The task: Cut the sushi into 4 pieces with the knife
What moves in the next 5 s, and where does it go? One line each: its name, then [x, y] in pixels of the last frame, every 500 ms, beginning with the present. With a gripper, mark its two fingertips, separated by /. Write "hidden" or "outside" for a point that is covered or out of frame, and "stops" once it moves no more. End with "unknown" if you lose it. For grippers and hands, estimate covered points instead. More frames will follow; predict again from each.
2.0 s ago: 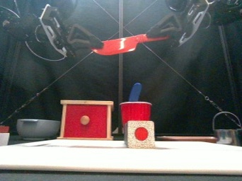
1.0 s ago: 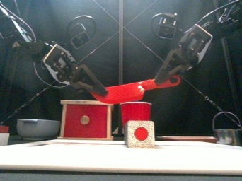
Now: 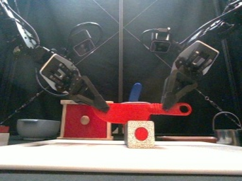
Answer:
red plastic knife: [140, 111] [141, 111] [142, 111] [142, 111] [142, 115] [143, 121] [145, 130] [144, 131] [142, 114] [143, 110] [144, 109]
left gripper: [108, 110]/[107, 109] [109, 110]/[107, 109] [110, 110]/[108, 109] [109, 111]/[108, 109] [108, 116]/[107, 114] [109, 123]/[108, 121] [111, 131]/[110, 129] [113, 132]/[112, 131] [112, 118]/[111, 116] [111, 113]/[110, 112] [111, 111]/[110, 109]
right gripper: [165, 109]/[162, 107] [167, 109]/[164, 107] [168, 109]/[165, 107] [168, 109]/[165, 107] [169, 111]/[166, 108] [171, 118]/[168, 115] [174, 129]/[171, 127] [169, 130]/[166, 128] [166, 111]/[163, 109] [169, 106]/[166, 104] [172, 106]/[169, 103]

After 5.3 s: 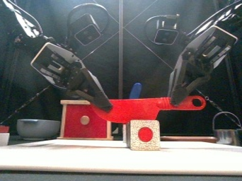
red plastic knife: [145, 108] [147, 116] [151, 127] [152, 132] [148, 131] [143, 117] [144, 103] [145, 99] [147, 102] [150, 109] [152, 126]
left gripper: [110, 110]/[110, 108] [109, 116]/[109, 114] [113, 127]/[112, 125] [115, 134]/[114, 132] [113, 133]/[112, 131] [111, 121]/[110, 120] [110, 107]/[109, 106] [109, 102]/[108, 100] [108, 104]/[108, 102] [109, 107]/[109, 105] [110, 123]/[109, 121]
right gripper: [174, 105]/[171, 102] [177, 114]/[172, 111] [182, 126]/[177, 123] [184, 132]/[179, 129] [177, 132]/[173, 129] [169, 115]/[166, 113] [173, 98]/[169, 96] [177, 94]/[173, 92] [180, 100]/[175, 98] [183, 111]/[178, 108] [187, 129]/[181, 126]

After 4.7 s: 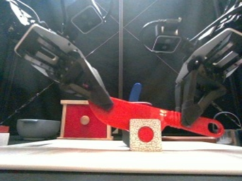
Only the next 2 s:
red plastic knife: [152, 118] [152, 131] [155, 132] [148, 132] [144, 131]
left gripper: [110, 108]/[110, 106] [110, 133]/[109, 131] [113, 135]/[112, 133] [108, 135]/[107, 133] [106, 135]/[105, 132]
right gripper: [186, 126]/[180, 122] [188, 131]/[182, 128] [191, 133]/[184, 129] [179, 132]/[174, 129] [172, 132]/[169, 129]

